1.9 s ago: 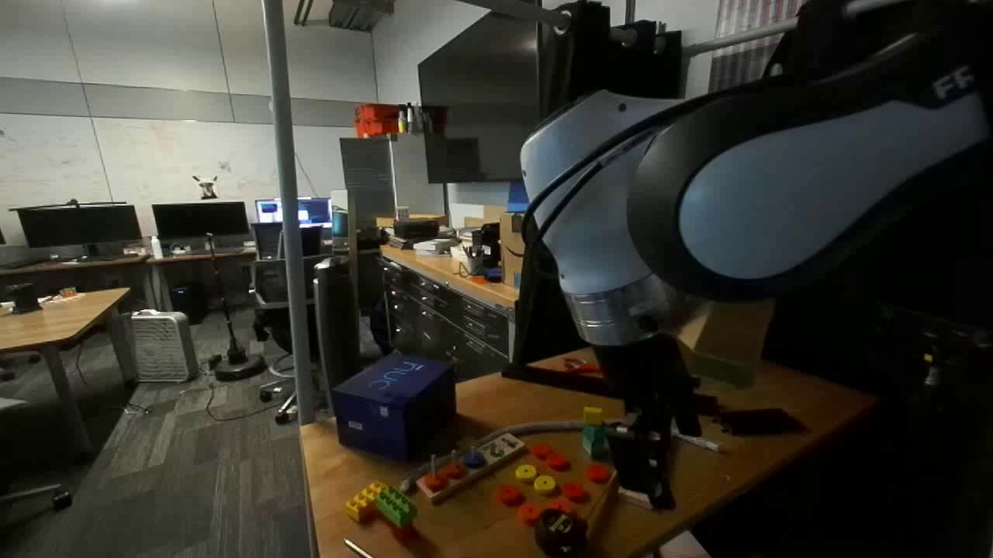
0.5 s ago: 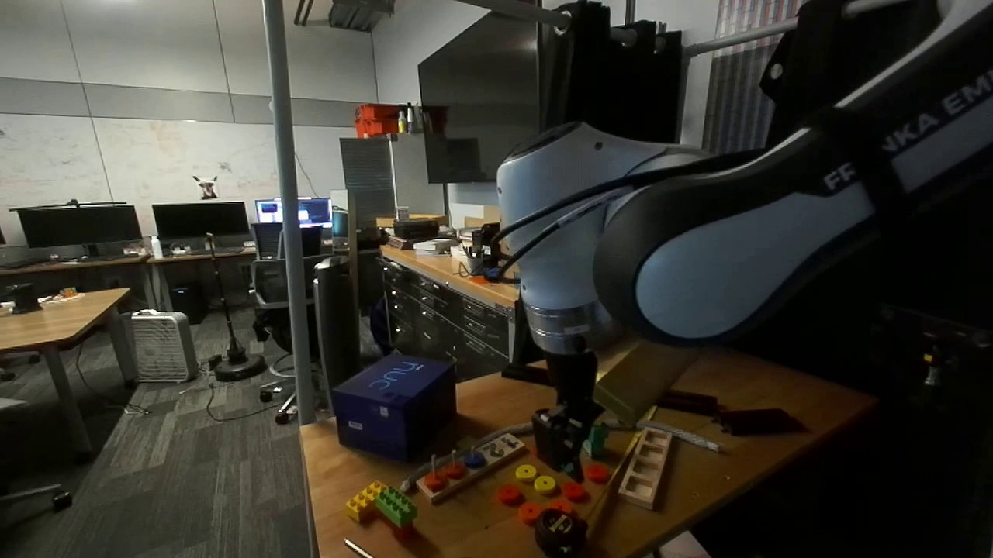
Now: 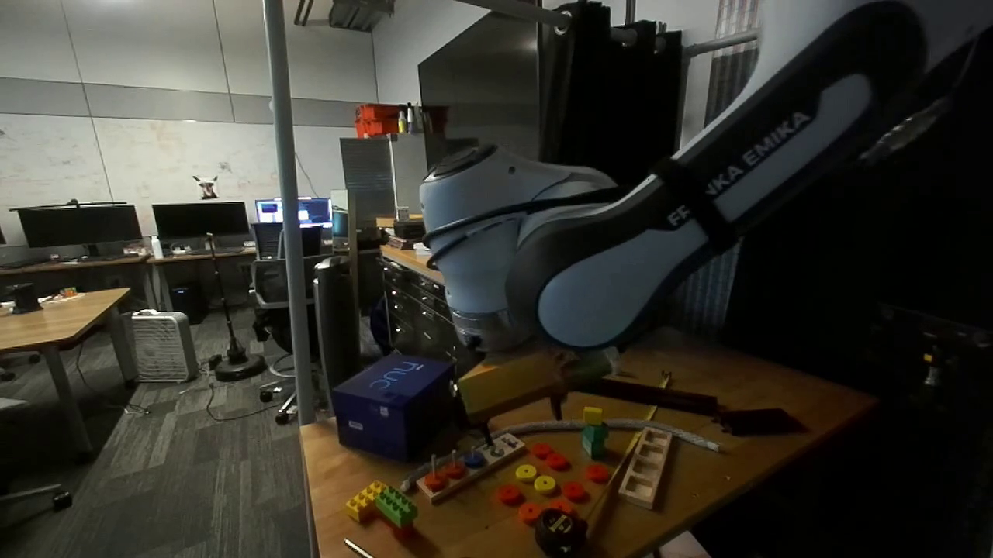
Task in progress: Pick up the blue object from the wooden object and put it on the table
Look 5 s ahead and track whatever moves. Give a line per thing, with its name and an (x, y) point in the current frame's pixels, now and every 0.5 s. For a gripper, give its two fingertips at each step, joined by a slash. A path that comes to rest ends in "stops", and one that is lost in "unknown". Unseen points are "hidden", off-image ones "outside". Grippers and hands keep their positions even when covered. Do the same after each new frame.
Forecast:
gripper: (553, 413)/(492, 437) (500, 413)/(445, 416) (471, 413)/(431, 402) (471, 417)/(444, 399) (476, 434)/(456, 414) (473, 450)/(457, 429) (468, 458)/(452, 434) (476, 465)/(459, 442) (484, 465)/(467, 442) (489, 466)/(472, 444) (490, 469)/(474, 449)

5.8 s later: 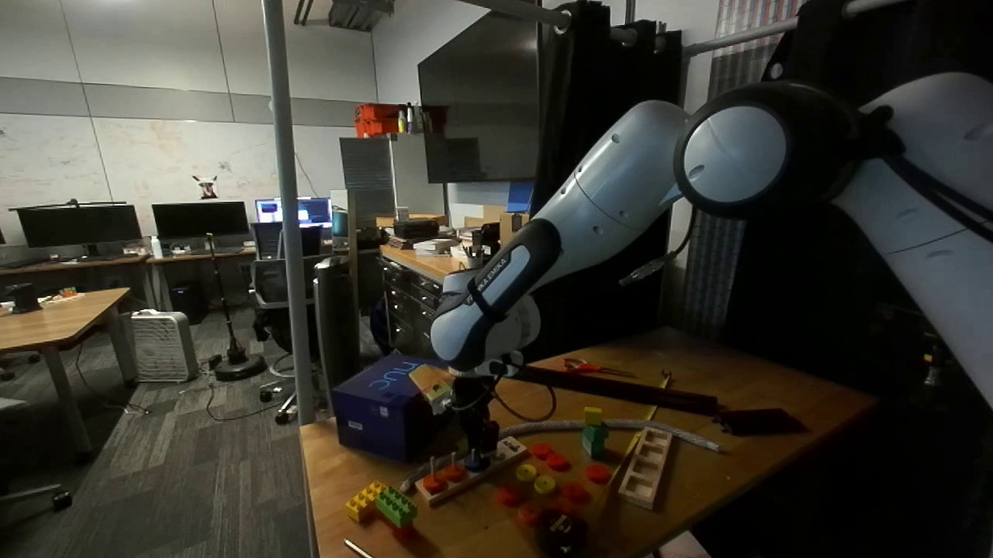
blue ring: (476, 462) (478, 459) (480, 456) (481, 455) (482, 486) (489, 508) (494, 525) stops
gripper: (486, 465)/(477, 454) (484, 455)/(476, 445) (489, 434)/(479, 424) (492, 458)/(480, 447) (496, 488)/(481, 477) (503, 510)/(487, 500) (508, 524)/(491, 514) (517, 523)/(483, 503) (523, 460)/(482, 444) (569, 358)/(517, 351) (661, 295)/(594, 296)

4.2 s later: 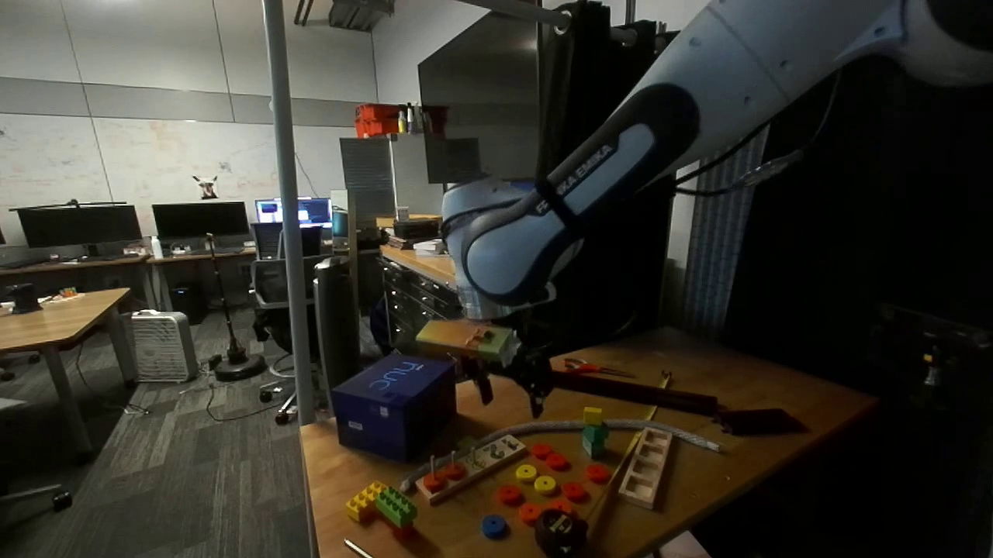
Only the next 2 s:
gripper: (536, 414)/(490, 403) (601, 331)/(543, 327) (712, 275)/(639, 280) (849, 240)/(782, 250) (878, 256)/(831, 262)

